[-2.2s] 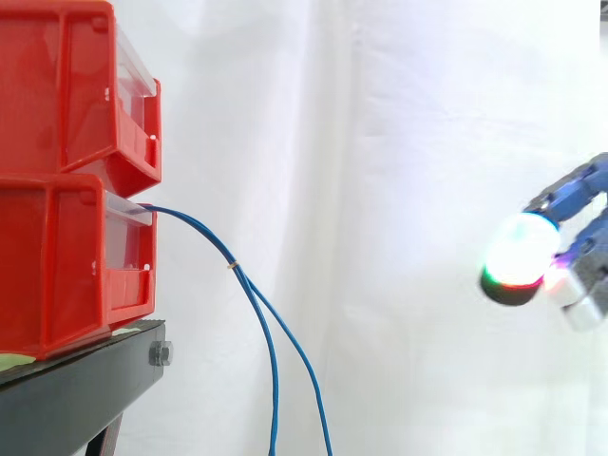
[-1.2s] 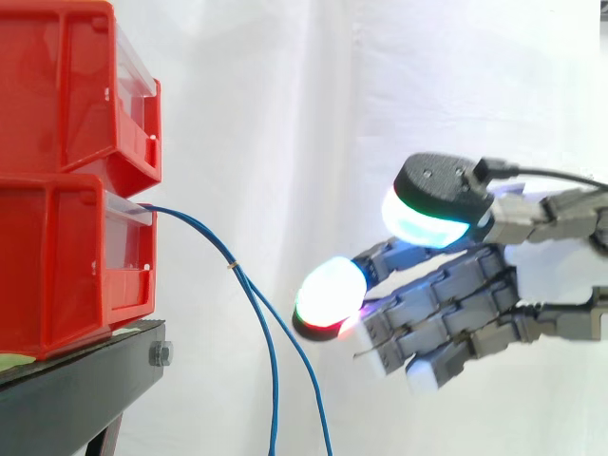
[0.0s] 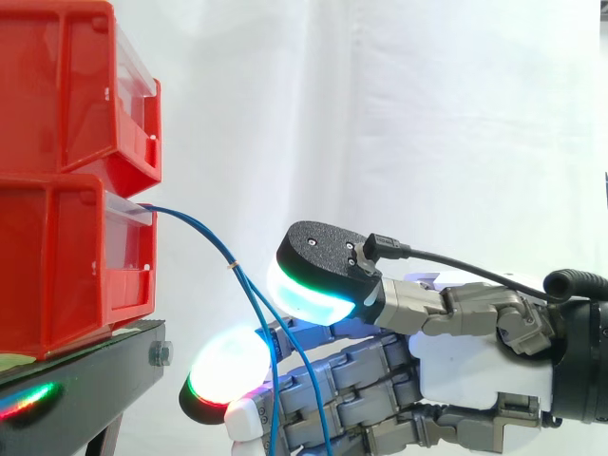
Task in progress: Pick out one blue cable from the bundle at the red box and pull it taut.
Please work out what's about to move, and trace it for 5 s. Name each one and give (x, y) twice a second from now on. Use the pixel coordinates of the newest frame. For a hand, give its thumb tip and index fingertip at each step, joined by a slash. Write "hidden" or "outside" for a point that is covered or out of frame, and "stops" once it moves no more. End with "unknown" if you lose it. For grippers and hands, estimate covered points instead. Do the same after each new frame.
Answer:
blue cable with yellow marker: (258, 294) (261, 293) (263, 293) (265, 292) (266, 292) (274, 286) (279, 279) (282, 273) (288, 268) (299, 265) (313, 267)
plain blue cable: (255, 304) (256, 304) (257, 303) (257, 303) (256, 303) (262, 296) (268, 288) (273, 279) (281, 272) (292, 268) (309, 267)
plain blue cable: (255, 302) (257, 301) (259, 301) (260, 300) (261, 299) (267, 292) (273, 284) (277, 277) (284, 271) (294, 267) (311, 267)
five-fingered robot hand: (279, 281)/(209, 386) (276, 267)/(207, 366) (273, 252)/(206, 345) (272, 244)/(203, 333) (270, 243)/(198, 327) (268, 239)/(198, 308) (268, 233)/(204, 290) (268, 228)/(211, 275) (273, 224)/(220, 263) (285, 221)/(232, 257) (296, 221)/(248, 257)

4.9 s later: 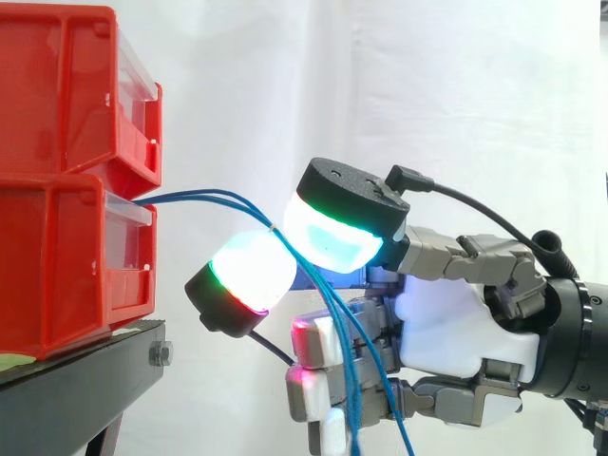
blue cable with yellow marker: (309, 266) (323, 270) (318, 268) (307, 264) (308, 266) (313, 267) (331, 254) (348, 236) (355, 227) (355, 235) (330, 262)
plain blue cable: (305, 267) (318, 268) (313, 264) (300, 258) (299, 260) (302, 259) (318, 244) (332, 222) (339, 213) (344, 227) (324, 257)
plain blue cable: (307, 267) (321, 268) (316, 265) (303, 261) (302, 262) (306, 262) (322, 247) (339, 228) (348, 220) (352, 232) (327, 260)
five-fingered robot hand: (294, 219)/(244, 256) (303, 224)/(258, 259) (307, 230)/(264, 263) (309, 237)/(267, 268) (310, 238)/(268, 269) (311, 234)/(270, 265) (317, 210)/(275, 241) (320, 184)/(281, 211) (322, 175)/(285, 199) (320, 183)/(284, 210) (318, 226)/(283, 255)

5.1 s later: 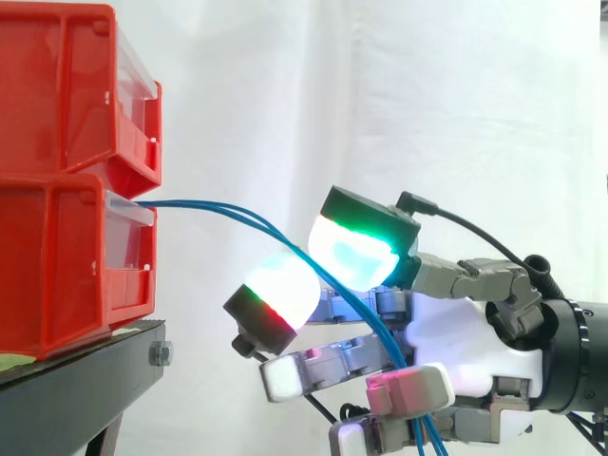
blue cable with yellow marker: (321, 272) (318, 276) (321, 272) (331, 265) (340, 265) (344, 262) (359, 249) (370, 237) (367, 237) (368, 236) (382, 234)
plain blue cable: (315, 267) (313, 273) (315, 270) (324, 269) (332, 275) (335, 267) (349, 246) (359, 238) (358, 235) (359, 233) (371, 232)
plain blue cable: (318, 269) (315, 275) (318, 272) (326, 271) (334, 276) (338, 268) (353, 248) (363, 239) (363, 237) (365, 235) (377, 235)
five-fingered robot hand: (317, 240)/(282, 271) (320, 253)/(283, 282) (325, 252)/(286, 278) (341, 253)/(297, 271) (358, 262)/(309, 273) (358, 252)/(312, 270) (363, 222)/(323, 254) (372, 210)/(337, 245) (362, 197)/(337, 248) (357, 190)/(338, 249) (375, 208)/(347, 243)

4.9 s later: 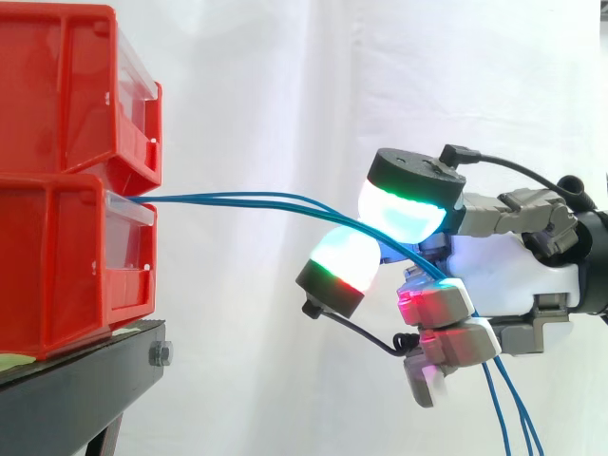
blue cable with yellow marker: (378, 235) (395, 231) (396, 229) (396, 229) (399, 231) (390, 222) (396, 210) (398, 209) (398, 209) (397, 209) (393, 202)
plain blue cable: (369, 230) (383, 240) (381, 253) (346, 262) (293, 268) (265, 283) (256, 285) stops
plain blue cable: (374, 233) (388, 242) (383, 254) (387, 248) (398, 228) (388, 219) (394, 209) (399, 207) (401, 207) (403, 208) (398, 213)
five-fingered robot hand: (368, 205)/(343, 243) (405, 221)/(364, 240) (415, 240)/(371, 241) (407, 228)/(370, 241) (392, 195)/(367, 241) (379, 184)/(369, 238) (387, 187)/(378, 227) (393, 182)/(379, 225) (397, 174)/(377, 225) (402, 172)/(376, 223) (409, 192)/(373, 215)

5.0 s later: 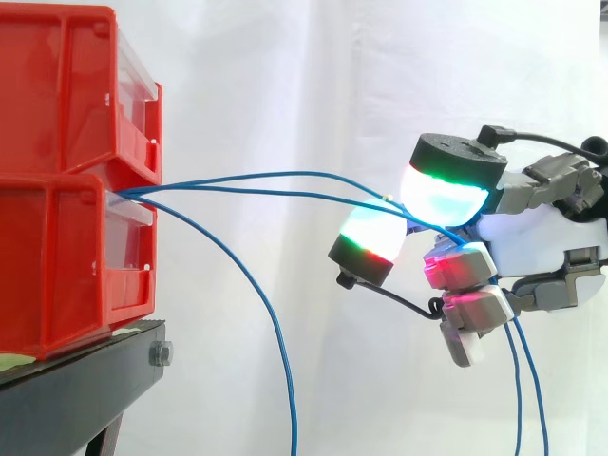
blue cable with yellow marker: (393, 202) (389, 195) (388, 193) (390, 197) (398, 202) (402, 204) stops
five-fingered robot hand: (409, 192)/(373, 215) (407, 195)/(376, 212) (405, 195)/(378, 211) (402, 189)/(376, 213) (401, 189)/(378, 214) (407, 193)/(384, 218) (414, 198)/(391, 223) (418, 201)/(396, 226) (416, 199)/(396, 226) (412, 194)/(396, 225) (409, 189)/(396, 224)

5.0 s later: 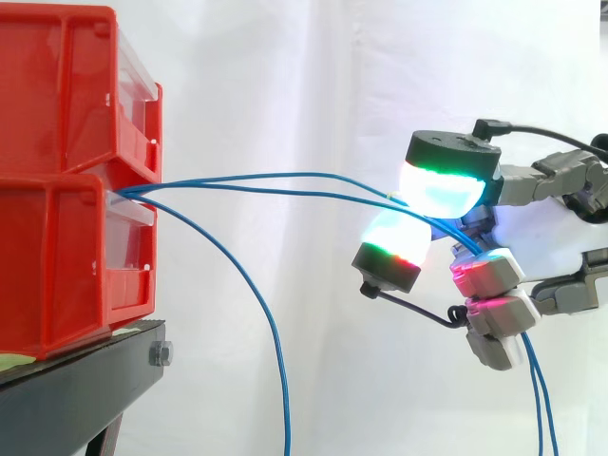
blue cable with yellow marker: (404, 203) (403, 204) (402, 205) (403, 208) (404, 204) (406, 195) (404, 213) (406, 235) (418, 236) (406, 209) (411, 213)
plain blue cable: (404, 211) (403, 211) (402, 211) (403, 211) (358, 229) (284, 260) (256, 271) stops
five-fingered robot hand: (409, 189)/(396, 224) (407, 175)/(397, 225) (406, 167)/(397, 226) (403, 183)/(398, 226) (408, 186)/(406, 222) (418, 181)/(419, 216) (433, 207)/(436, 241) (443, 232)/(446, 266) (438, 224)/(439, 260) (432, 200)/(428, 237) (431, 202)/(428, 239)

